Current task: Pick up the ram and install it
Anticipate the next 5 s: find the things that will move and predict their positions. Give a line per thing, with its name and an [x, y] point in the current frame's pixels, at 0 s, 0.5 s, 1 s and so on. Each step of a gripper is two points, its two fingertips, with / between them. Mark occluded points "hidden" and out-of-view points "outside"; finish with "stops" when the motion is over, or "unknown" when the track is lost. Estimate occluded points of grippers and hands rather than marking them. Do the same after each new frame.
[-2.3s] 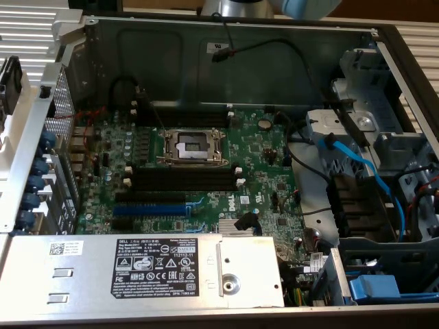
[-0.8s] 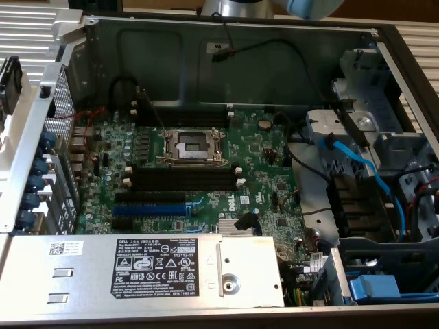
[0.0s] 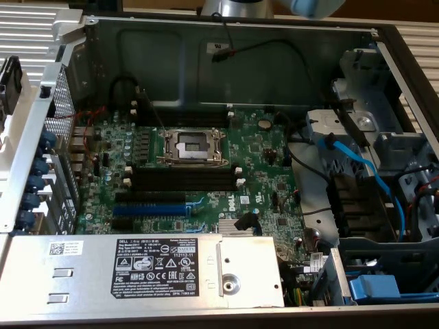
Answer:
green RAM stick: hidden hidden hidden [95, 1] [123, 6] [137, 11] [147, 18] [156, 24] [162, 30] [168, 36] [168, 36]
gripper: outside outside outside outside [127, 2]/[127, 3] [140, 11]/[140, 12] [146, 17]/[146, 18] [156, 23]/[156, 25] [165, 33]/[165, 34] stops

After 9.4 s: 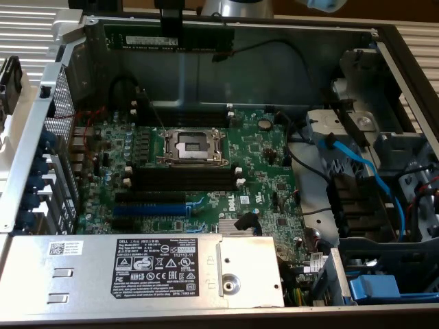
green RAM stick: [169, 39] [170, 41] [171, 43] [172, 47] [176, 56] [182, 64] [182, 71] [182, 78] [183, 86] [183, 94] [184, 102]
gripper: [169, 38]/[169, 39] [170, 38]/[170, 40] [171, 40]/[171, 41] [171, 45]/[171, 46] [174, 55]/[174, 56] [183, 63]/[183, 64] [182, 69]/[182, 70] [183, 77]/[183, 78] [185, 84]/[185, 85] [185, 92]/[185, 94] [185, 101]/[185, 102]

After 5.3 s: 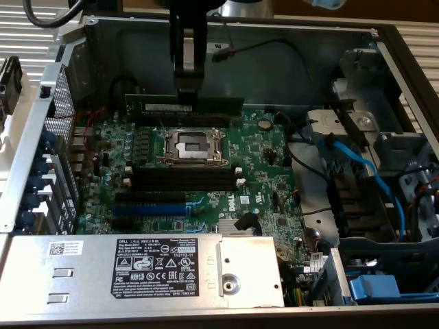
green RAM stick: [185, 106] [186, 114] [187, 122] [188, 129] [188, 134] [188, 139] [187, 143] [187, 147] [187, 153] [187, 157] [187, 160]
gripper: [185, 105]/[185, 107] [186, 114]/[187, 115] [187, 122]/[187, 123] [189, 130]/[189, 131] [190, 138]/[190, 140] [190, 143]/[190, 144] [189, 146]/[189, 147] [189, 149]/[189, 150] [189, 155]/[189, 156] [189, 159]/[189, 161] [189, 162]/[189, 164]

